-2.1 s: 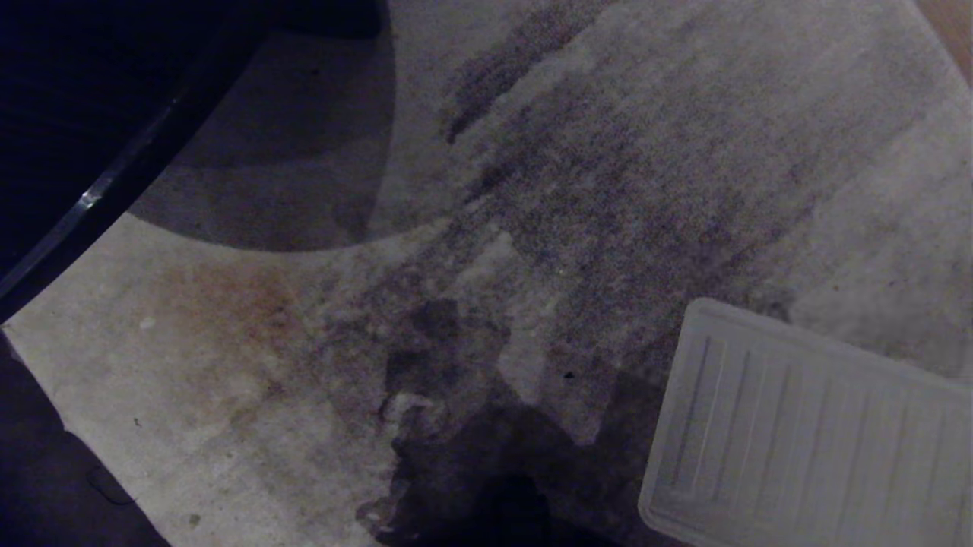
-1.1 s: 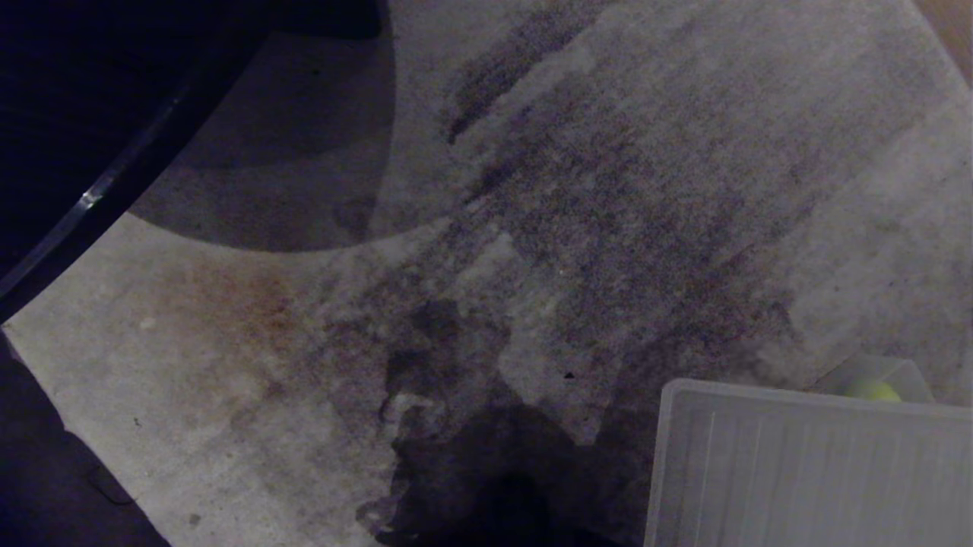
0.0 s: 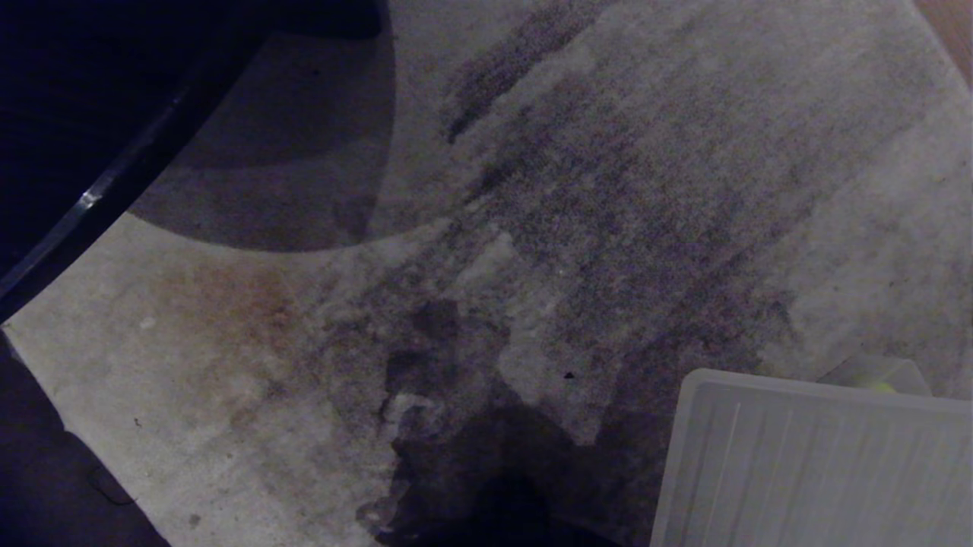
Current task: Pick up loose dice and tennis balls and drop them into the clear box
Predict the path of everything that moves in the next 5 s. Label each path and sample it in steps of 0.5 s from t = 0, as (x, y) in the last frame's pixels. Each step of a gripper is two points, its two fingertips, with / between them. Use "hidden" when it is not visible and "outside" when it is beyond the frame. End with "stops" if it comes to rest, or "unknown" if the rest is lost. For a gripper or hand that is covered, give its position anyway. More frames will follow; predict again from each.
translucent plastic box lid: (879, 518) (879, 520) (879, 522) (878, 522) (876, 520) (874, 518) (872, 516) (870, 514) (871, 514) (880, 499) (891, 377)

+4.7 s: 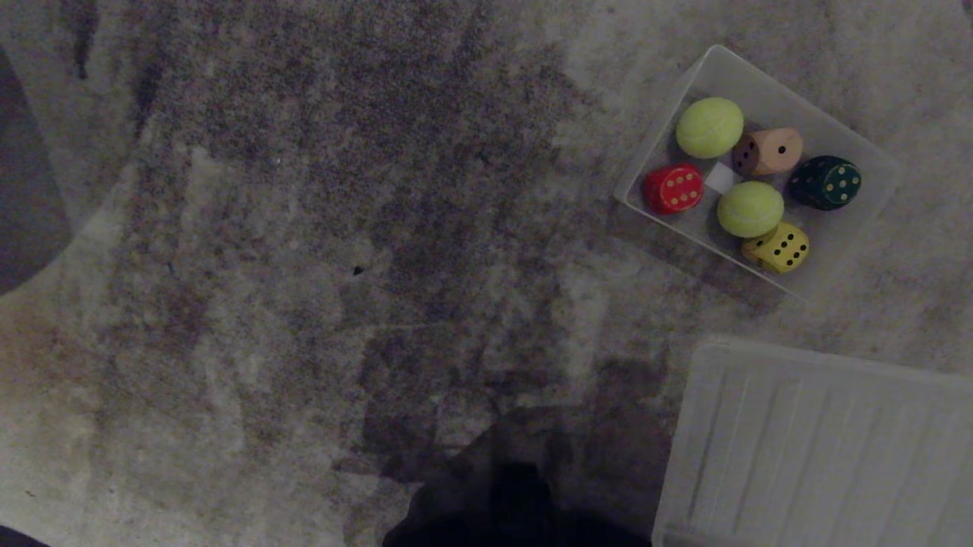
translucent plastic box lid: (883, 489) (895, 321) (829, 191) (753, 168) (754, 189) stops
robot's right gripper: outside outside (938, 296)/(939, 297) (828, 275)/(829, 275) (834, 294)/(835, 295) (842, 293)/(843, 293) (852, 292)/(864, 296) (834, 288)/(880, 305) (846, 328)/(870, 340) (824, 372)/(825, 372) (790, 342)/(791, 342)

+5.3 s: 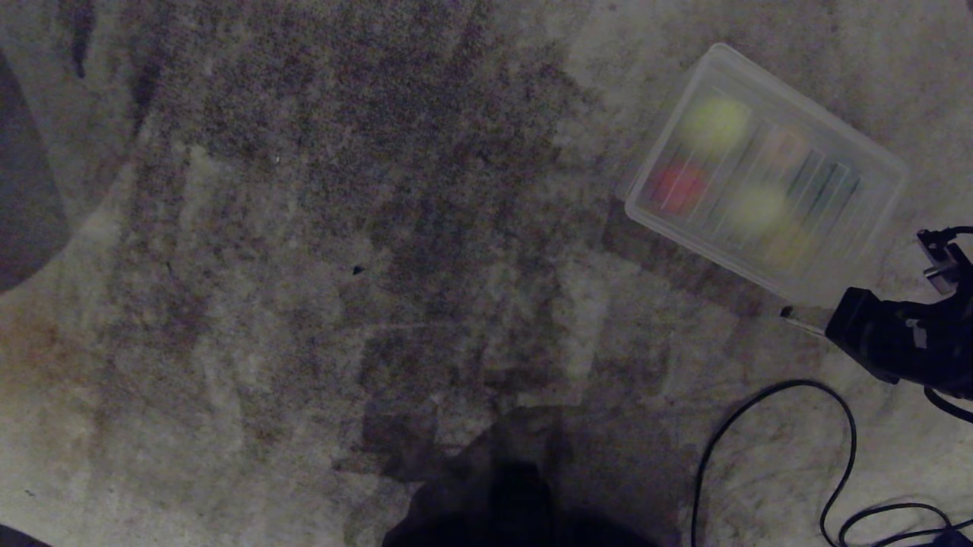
robot's right gripper: (787, 325)/(788, 326) (788, 324)/(789, 325) (786, 334)/(787, 334) (800, 328)/(800, 329) (803, 312)/(804, 313) (798, 322)/(799, 322) (828, 360)/(829, 360) (926, 500)/(927, 500) outside outside outside

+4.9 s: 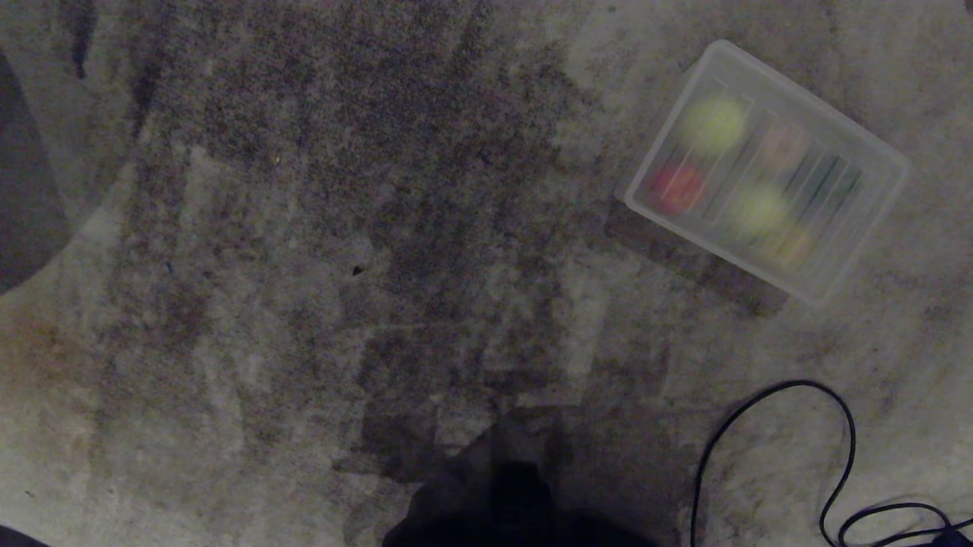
translucent plastic box lid: (766, 172) (748, 186) (727, 204) (699, 228) (678, 252) (662, 273) (649, 293) (639, 314) (630, 335) (625, 356) (619, 377)

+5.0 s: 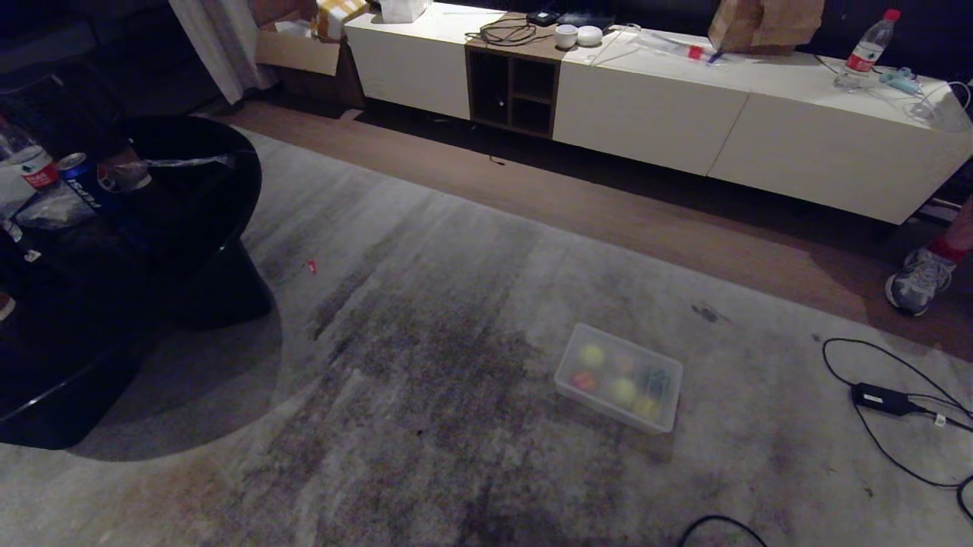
translucent plastic box lid: (619, 377) (615, 398) (612, 419) (611, 440) (610, 449) (672, 476) (766, 523) hidden hidden hidden hidden

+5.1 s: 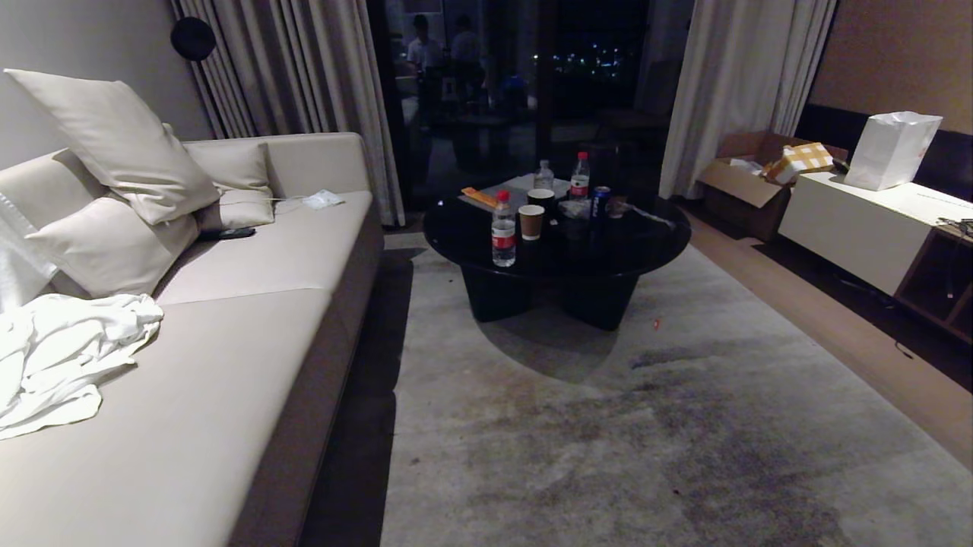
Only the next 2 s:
translucent plastic box lid: hidden (891, 545) (883, 538) (872, 527) (862, 517)

